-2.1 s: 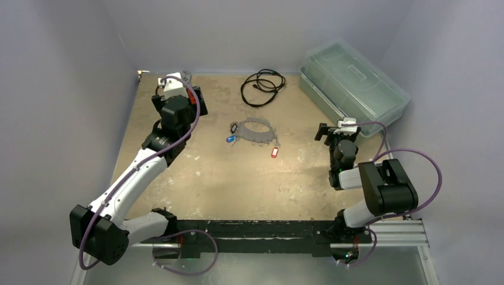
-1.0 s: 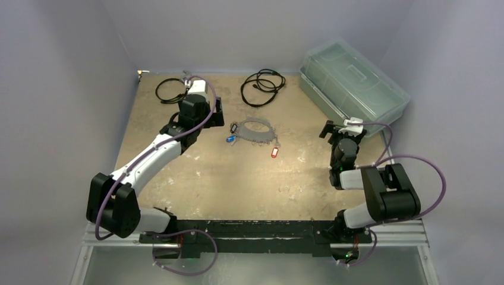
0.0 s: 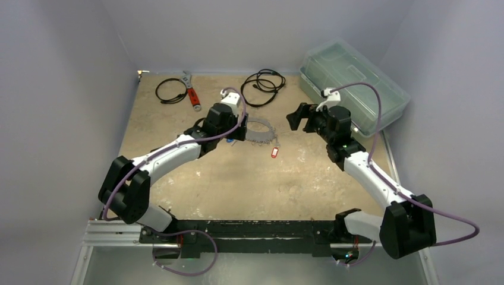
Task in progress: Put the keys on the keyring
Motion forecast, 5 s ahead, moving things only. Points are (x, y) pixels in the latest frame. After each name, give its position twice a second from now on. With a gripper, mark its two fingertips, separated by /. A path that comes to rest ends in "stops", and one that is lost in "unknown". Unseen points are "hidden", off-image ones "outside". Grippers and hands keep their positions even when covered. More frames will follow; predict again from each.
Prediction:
robot's left gripper: (227, 125)/(246, 130) (246, 135)/(258, 137) (249, 138)/(258, 140) (253, 138)/(259, 139) (254, 140)/(258, 140) (255, 140)/(257, 140) (256, 139)/(258, 139) (252, 138)/(254, 138) (248, 128)/(249, 128) (244, 118)/(245, 118) (252, 119)/(253, 119)
robot's right gripper: (289, 115)/(309, 114) (287, 124)/(307, 123) (286, 126)/(306, 125) (285, 126)/(305, 125) (285, 126)/(304, 125) (284, 127)/(303, 126) (283, 127)/(303, 126) (283, 126)/(302, 125) (283, 123)/(303, 120) (281, 118)/(300, 114) (273, 120)/(284, 106)

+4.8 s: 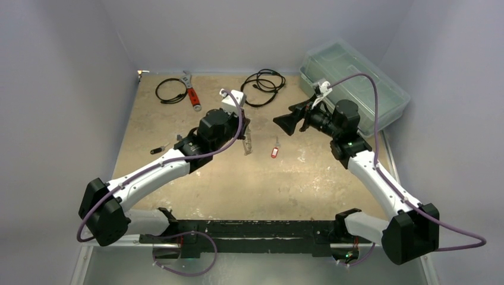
large metal keyring: (246, 137) (254, 131) (262, 134) (260, 141) (260, 139) (265, 139) (266, 139) (263, 139) (260, 139) (258, 142) (260, 136)
robot's left gripper: (248, 119)/(249, 120) (257, 117)/(258, 118) (260, 118)/(261, 119) (260, 121)/(261, 122) (262, 119)/(262, 120) (263, 117)/(264, 118) (263, 118)/(264, 119) (263, 118)/(264, 120) (263, 118)/(264, 120) (263, 118)/(264, 120) (254, 113)/(261, 125)
robot's right gripper: (274, 118)/(289, 107) (272, 123)/(278, 107) (274, 118)/(278, 101) (279, 118)/(277, 102) (276, 125)/(271, 117) (276, 129)/(273, 114) (270, 123)/(269, 109) (268, 124)/(267, 112) (266, 127)/(264, 117) (263, 122)/(263, 122) (259, 117)/(259, 117)

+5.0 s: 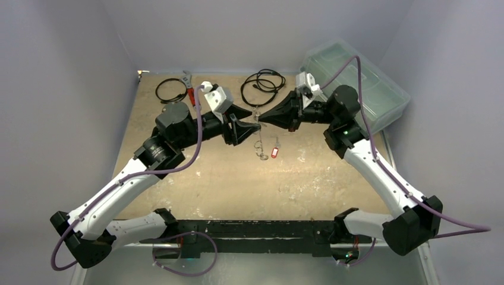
large metal keyring: (260, 135) (260, 140) (254, 153) (252, 153) (253, 155) (259, 155) (255, 156) (257, 155) (262, 150) (258, 150) (255, 151)
robot's left gripper: (253, 113)/(260, 125) (241, 114)/(250, 131) (252, 129)/(254, 139) (255, 133)/(256, 139) (251, 129)/(253, 137) (255, 134)/(256, 139) (257, 136)/(257, 139) (259, 139)/(259, 140) (257, 132)/(257, 134) stops
robot's right gripper: (259, 117)/(259, 117) (260, 123)/(260, 123) (258, 133)/(258, 133) (257, 136)/(257, 136) (256, 137)/(256, 137) (256, 138)/(256, 138) (258, 138)/(258, 138) (259, 139)/(259, 134) (265, 131)/(268, 121) (259, 138)/(260, 130) (256, 138)/(256, 131)

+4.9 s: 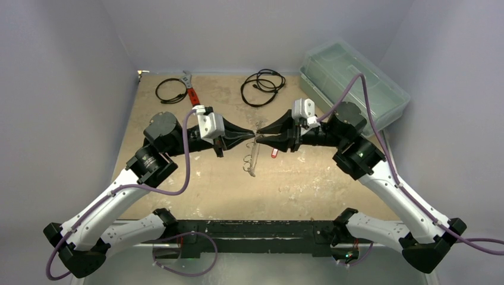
large metal keyring: (254, 151) (257, 151) (256, 150) (255, 149) (258, 155) (256, 162) (255, 164) (256, 164) (259, 163) (263, 162) (259, 156)
robot's left gripper: (254, 132)/(255, 134) (254, 132)/(255, 134) (253, 133)/(254, 135) (245, 128)/(250, 144) (245, 131)/(250, 145) (249, 130)/(252, 146) (255, 143)/(256, 153) (259, 142)/(259, 152) (260, 144)/(260, 151) stops
robot's right gripper: (256, 139)/(257, 131) (255, 135)/(256, 133) (255, 134)/(255, 134) (254, 133)/(254, 133) (260, 138)/(260, 138) (264, 148)/(264, 148) (262, 150)/(262, 150) (261, 151)/(261, 151) (261, 151)/(261, 151) (262, 150)/(262, 150) (262, 148)/(264, 137)

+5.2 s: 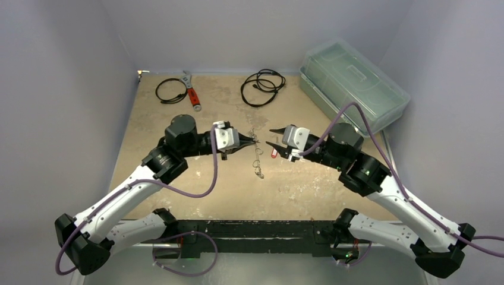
large metal keyring: (257, 153) (254, 152) (256, 154) (254, 153) (253, 151) (251, 150) (250, 150) (255, 144) (273, 128) (293, 116) (304, 111)
robot's left gripper: (255, 140)/(255, 141) (253, 138)/(253, 140) (254, 139)/(254, 141) (253, 139)/(253, 141) (252, 137)/(252, 139) (250, 134)/(251, 140) (240, 124)/(245, 139) (215, 101)/(235, 119) (220, 104)/(241, 111) (237, 123)/(251, 126) (262, 135)/(271, 138)
robot's right gripper: (266, 140)/(269, 130) (259, 139)/(261, 131) (255, 141)/(256, 134) (253, 139)/(254, 135) (252, 135)/(252, 133) (250, 135)/(250, 135) (251, 134)/(251, 134) (259, 127)/(259, 127) (287, 107)/(287, 107) (311, 100)/(311, 100) (319, 102)/(319, 102)

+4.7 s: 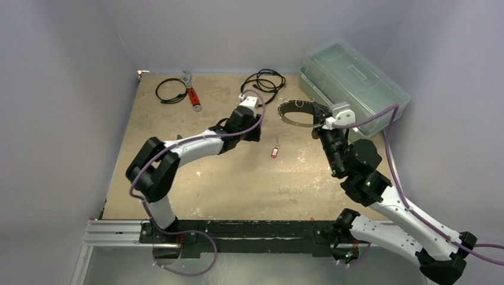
large metal keyring: (298, 113) (307, 110) (309, 111) (311, 114) (311, 117) (309, 116) (304, 114) (301, 112) stops
key with red tag: (275, 150) (275, 150) (275, 150) (275, 150) (276, 150) hidden hidden (247, 167) stops
robot's left gripper: (248, 130)/(260, 133) (265, 140)/(273, 143) (274, 144)/(279, 146) (275, 144)/(278, 145) (277, 146)/(278, 146) (274, 140)/(275, 140) (258, 124)/(259, 124) (248, 157)/(249, 158) (247, 159)/(251, 161) (242, 158)/(247, 161) (245, 160)/(248, 162)
robot's right gripper: (314, 101)/(314, 101) (324, 102)/(324, 102) (327, 101)/(327, 101) (325, 101)/(325, 101) (325, 101)/(325, 101) (324, 101)/(324, 101) (320, 101)/(321, 101) (316, 101)/(316, 101) stops

